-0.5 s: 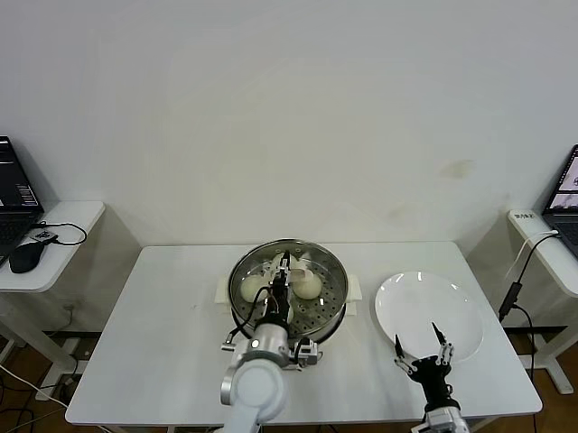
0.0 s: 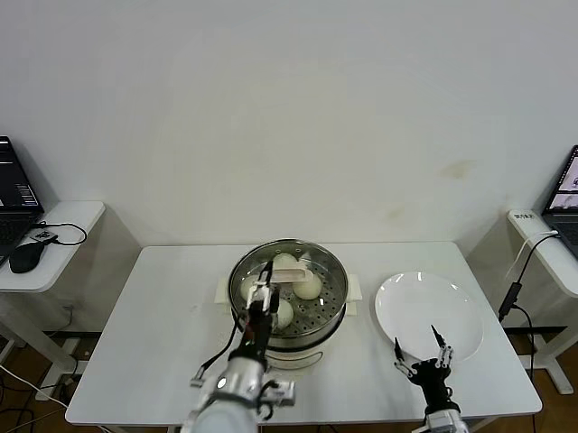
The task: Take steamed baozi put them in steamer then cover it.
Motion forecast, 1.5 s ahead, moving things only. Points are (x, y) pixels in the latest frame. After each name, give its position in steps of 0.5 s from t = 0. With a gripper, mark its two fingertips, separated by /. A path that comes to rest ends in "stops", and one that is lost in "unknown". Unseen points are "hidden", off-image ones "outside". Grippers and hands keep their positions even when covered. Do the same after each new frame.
left gripper: (272, 261)/(276, 284) (199, 307)/(225, 321) (121, 358)/(168, 354) (111, 376)/(156, 367)
right gripper: (396, 337)/(432, 325) (392, 343)/(428, 330) (389, 351)/(425, 336) (383, 361)/(418, 345)

